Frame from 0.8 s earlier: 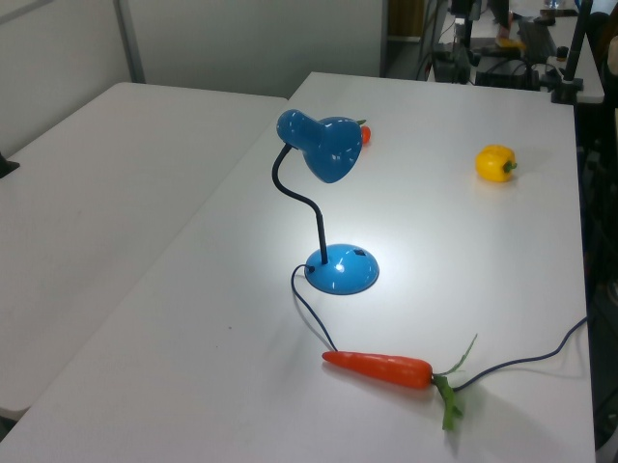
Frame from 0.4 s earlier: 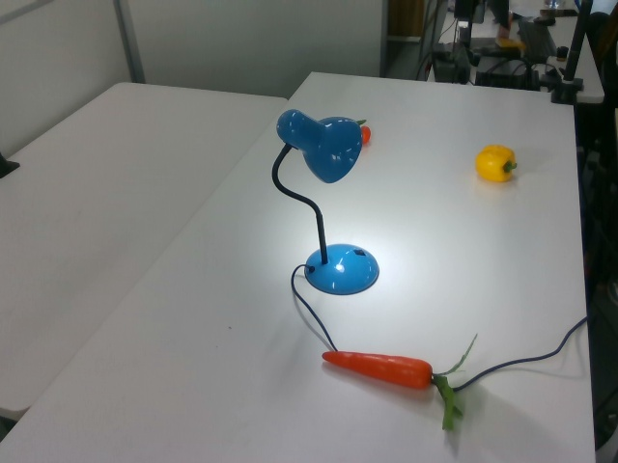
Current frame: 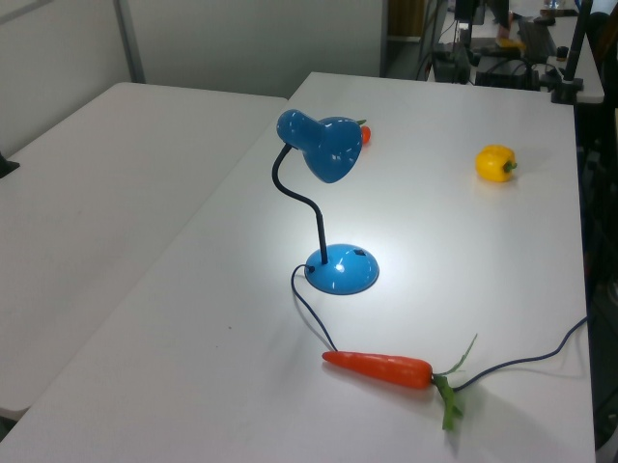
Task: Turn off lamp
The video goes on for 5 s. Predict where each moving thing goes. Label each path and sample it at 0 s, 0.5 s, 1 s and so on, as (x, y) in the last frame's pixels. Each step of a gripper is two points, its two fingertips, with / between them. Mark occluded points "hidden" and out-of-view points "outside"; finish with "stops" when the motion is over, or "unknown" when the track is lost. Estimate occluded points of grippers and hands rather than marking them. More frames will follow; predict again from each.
black robot gripper: (464, 52)/(469, 35) (466, 49)/(469, 39) (466, 48)/(467, 44) (451, 80)/(452, 77) (425, 138)/(426, 135) (402, 186)/(403, 183) (384, 221)/(385, 218) (371, 240)/(372, 237) (363, 251)/(364, 248) (363, 253)/(364, 250) (378, 254)/(379, 251)

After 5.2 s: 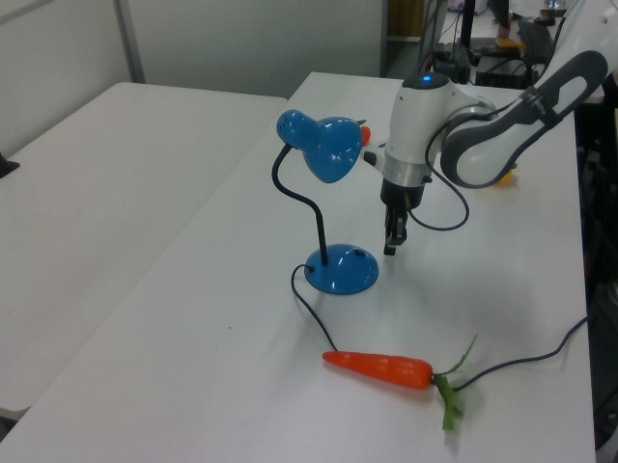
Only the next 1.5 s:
black robot gripper: (389, 255)/(390, 252) (409, 194)/(410, 191) (425, 121)/(426, 118) (438, 83)/(439, 80)

